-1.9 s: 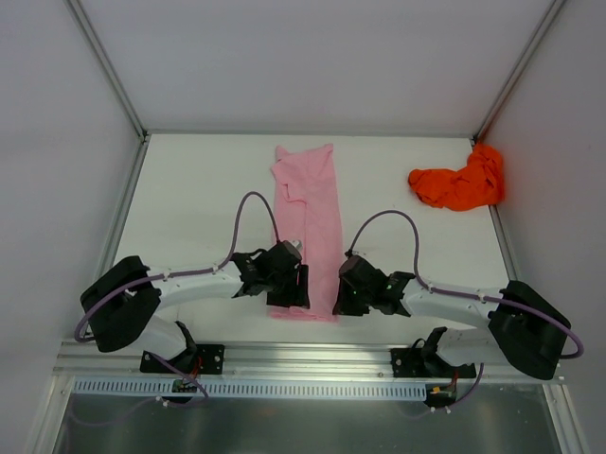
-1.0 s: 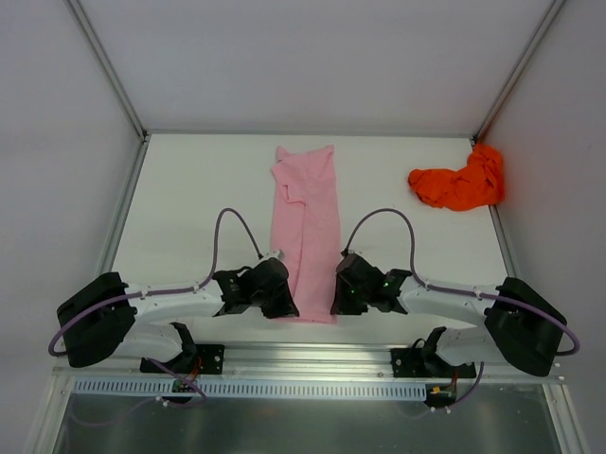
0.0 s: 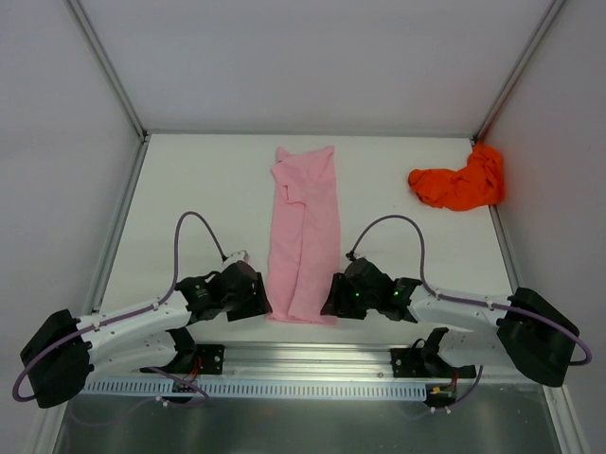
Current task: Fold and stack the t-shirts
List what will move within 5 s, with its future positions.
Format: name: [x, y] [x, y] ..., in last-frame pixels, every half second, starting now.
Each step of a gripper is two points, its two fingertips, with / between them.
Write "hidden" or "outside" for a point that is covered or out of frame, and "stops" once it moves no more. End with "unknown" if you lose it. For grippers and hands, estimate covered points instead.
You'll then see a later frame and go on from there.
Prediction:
pink t-shirt: [305, 237] [305, 237] [305, 237] [305, 237] [305, 232] [304, 224] [304, 214] [305, 205] stops
robot's left gripper: [251, 312]/[270, 308] [267, 310]/[281, 306] [269, 312]/[282, 308] [269, 315]/[278, 312] [271, 317]/[271, 317] [271, 285]/[272, 285] [272, 227]/[273, 227] [281, 203]/[282, 203] [271, 199]/[291, 194] [262, 192]/[290, 187] [256, 250]/[279, 244]
robot's right gripper: [321, 312]/[335, 314] [319, 308]/[333, 313] [325, 318]/[339, 322] [327, 319]/[335, 321] [332, 320]/[332, 320] [341, 294]/[341, 294] [340, 226]/[340, 226] [333, 199]/[333, 199] [323, 188]/[336, 190] [329, 185]/[348, 185] [333, 250]/[353, 251]

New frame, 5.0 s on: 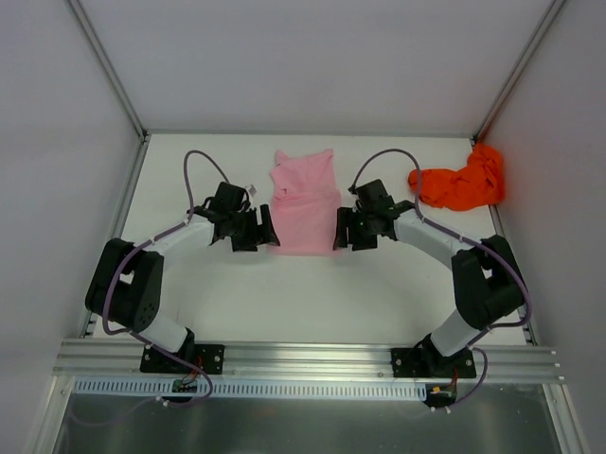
pink t-shirt: [305, 205] [305, 205] [305, 205] [305, 205] [305, 205] [305, 205] [305, 205] [305, 205] [305, 206] [306, 210] [305, 221]
robot's left gripper: [258, 248]/[278, 243] [289, 202]/[290, 201] [295, 192]/[296, 192] [276, 175]/[296, 173] [256, 250]/[275, 246] [266, 248]/[281, 243] [270, 246]/[282, 243] [268, 250]/[280, 246] [268, 251]/[277, 249] [274, 255]/[274, 255] [271, 276]/[272, 276]
robot's right gripper: [334, 247]/[351, 247] [317, 190]/[321, 190] [324, 178]/[330, 178] [331, 181]/[345, 180] [344, 255]/[358, 256] [330, 250]/[344, 252] [328, 246]/[339, 248] [326, 247]/[339, 249] [332, 253]/[343, 255] [338, 256]/[338, 256] [343, 277]/[343, 277]

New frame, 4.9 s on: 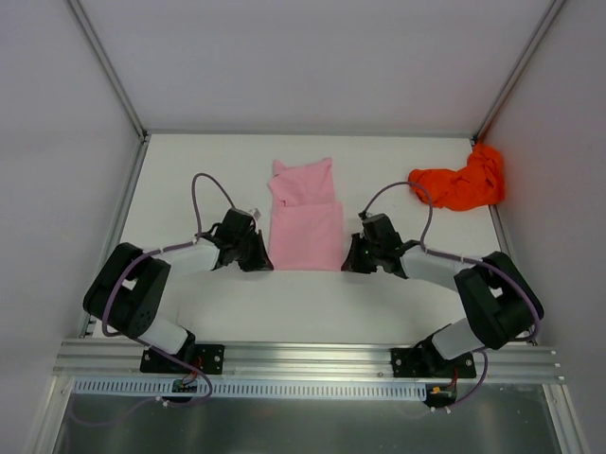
robot's left gripper: [272, 267]/[272, 267] [265, 280]/[266, 280] [259, 245]/[260, 245] [261, 195]/[262, 195] [267, 179]/[269, 178] [259, 178]/[287, 172] [280, 196]/[287, 194] [289, 199]/[293, 198] [289, 205]/[293, 204] [276, 180]/[293, 177] [272, 181]/[279, 180]
robot's right gripper: [342, 268]/[342, 268] [352, 289]/[352, 289] [346, 245]/[346, 245] [343, 197]/[343, 197] [338, 181]/[338, 181] [329, 178]/[354, 181] [322, 204]/[335, 205] [319, 207]/[324, 207] [324, 214]/[333, 215] [330, 172]/[347, 172] [334, 189]/[337, 189]

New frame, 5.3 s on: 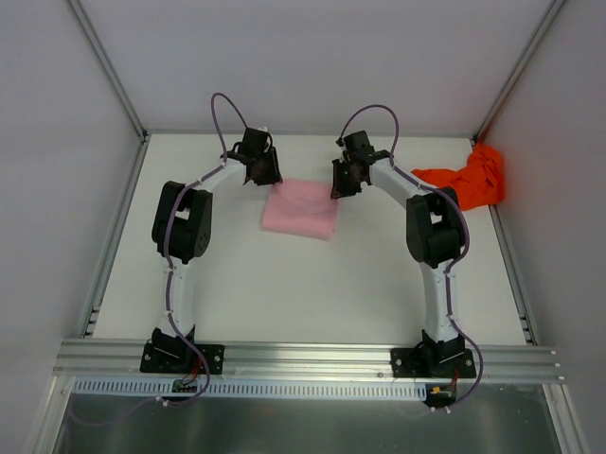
pink t-shirt: [301, 208] [300, 207] [300, 206] [300, 206] [300, 206] [301, 206] [273, 196] [238, 182] [202, 168] [183, 165] [195, 165]
robot's left gripper: [274, 182]/[281, 180] [273, 180]/[284, 178] [259, 157]/[287, 153] [249, 200]/[277, 197] [255, 215]/[280, 210] [264, 204]/[277, 202] [260, 198]/[261, 198] [200, 164]/[200, 164] [169, 166]/[170, 165] [142, 166]/[145, 164] [167, 160]/[188, 144]
robot's right gripper: [333, 196]/[335, 196] [330, 185]/[334, 185] [331, 140]/[356, 139] [339, 218]/[363, 220] [339, 218]/[364, 223] [351, 216]/[377, 222] [354, 209]/[381, 214] [353, 198]/[380, 204] [350, 190]/[377, 195] stops

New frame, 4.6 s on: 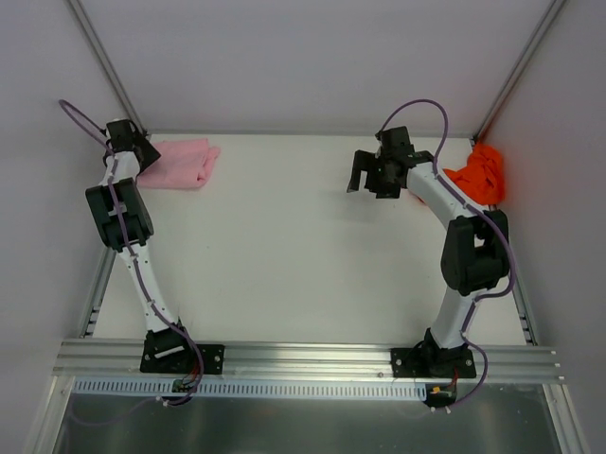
pink t-shirt: [178, 165] [202, 165] [212, 165] [212, 165] [212, 165] [204, 165] [199, 166] stops
robot's left gripper: [143, 169]/[156, 158] [186, 151]/[208, 137] [170, 158]/[195, 142] [174, 156]/[182, 151] [173, 163]/[186, 156] [165, 163]/[168, 162] [155, 174]/[179, 160] [131, 183]/[155, 162] [198, 159]/[212, 151] [221, 166]/[229, 163] [226, 172]/[234, 168]
robot's right gripper: [349, 190]/[376, 196] [347, 199]/[373, 205] [348, 205]/[374, 211] [346, 205]/[373, 211] [346, 205]/[373, 211] [346, 204]/[372, 210] stops

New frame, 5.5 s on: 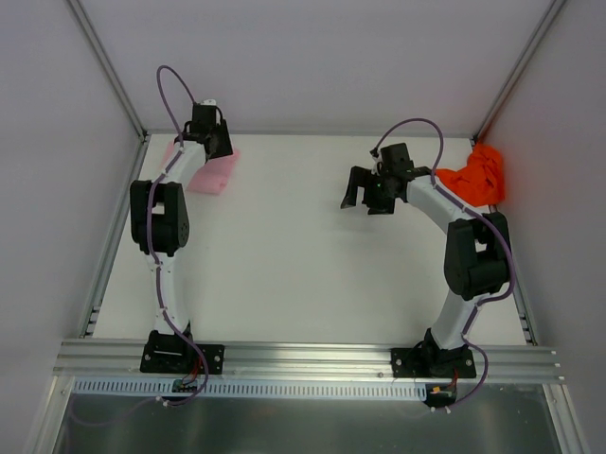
pink t-shirt: [199, 167] [199, 167] [195, 167] [175, 169] [160, 170] stops
robot's left gripper: [216, 154]/[228, 152] [221, 163]/[234, 165] [221, 169]/[229, 171] [190, 164]/[196, 164] [199, 161]/[222, 163] [188, 151]/[221, 147] [181, 223]/[216, 221] [189, 221]/[222, 222] stops
robot's right gripper: [343, 206]/[368, 212] [342, 203]/[368, 209] [343, 200]/[369, 205] [343, 196]/[369, 202] [341, 194]/[367, 199] [348, 176]/[376, 178] [379, 202]/[410, 206] [382, 220]/[413, 225] [384, 219]/[414, 223] [387, 223]/[417, 227] [388, 225]/[419, 229]

